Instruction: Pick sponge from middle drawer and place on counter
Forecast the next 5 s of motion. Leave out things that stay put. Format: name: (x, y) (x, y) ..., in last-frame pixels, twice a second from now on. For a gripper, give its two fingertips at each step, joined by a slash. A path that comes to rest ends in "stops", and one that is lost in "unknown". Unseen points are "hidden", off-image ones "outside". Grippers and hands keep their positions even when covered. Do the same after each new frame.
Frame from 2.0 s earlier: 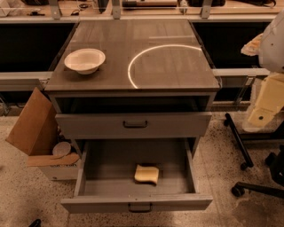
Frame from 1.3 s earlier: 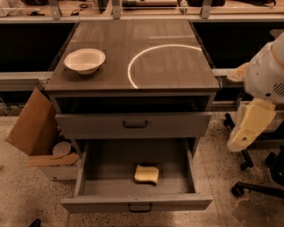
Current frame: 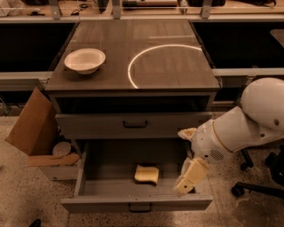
white robot gripper with yellow fingers: (177, 192)/(179, 134) (157, 199)/(167, 147) (150, 201)/(163, 151) (144, 195)/(161, 152) (139, 191)/(157, 154) (138, 190)/(155, 154) (139, 191)/(154, 156) (139, 189)/(154, 155) (140, 188)/(154, 154) (141, 188)/(153, 153) (141, 188)/(150, 154)

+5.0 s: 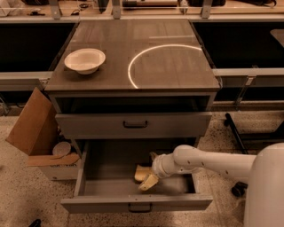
yellow sponge: (147, 174) (147, 174) (147, 174) (147, 175) (146, 176) (150, 176) (153, 177) (158, 176) (161, 175) (164, 172) (171, 166)
white robot gripper with yellow fingers: (141, 188)/(150, 154) (140, 190)/(149, 155) (139, 190)/(148, 155) (139, 188)/(146, 158) (140, 182)/(143, 165) (143, 182)/(146, 167) (146, 183)/(149, 168) (152, 181)/(154, 166) (154, 180)/(157, 164) (157, 177)/(160, 161) (164, 171)/(166, 155)

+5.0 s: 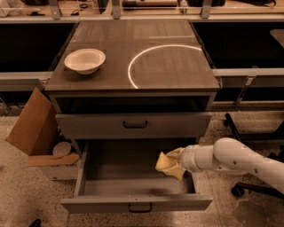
yellow sponge: (171, 166) (179, 155) (183, 148) (188, 141) (195, 131) (199, 123) (201, 112) (201, 93) (199, 77) (193, 62) (185, 58)
white robot gripper with yellow fingers: (164, 171)/(166, 155) (172, 161)/(174, 143) (176, 155)/(178, 137) (181, 148)/(183, 130) (187, 138)/(191, 119) (190, 129)/(195, 109) (193, 118)/(198, 99) (193, 99)/(199, 80) (189, 82)/(197, 63) (183, 68)/(190, 49) (176, 62)/(182, 44)

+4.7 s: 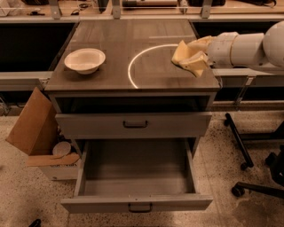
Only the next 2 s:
yellow sponge: (190, 59) (182, 58) (177, 60) (174, 63) (171, 67)
white robot gripper with yellow fingers: (181, 63)/(187, 45) (173, 62)/(179, 44) (171, 66)/(178, 42) (171, 72)/(181, 40) (171, 78)/(184, 38)

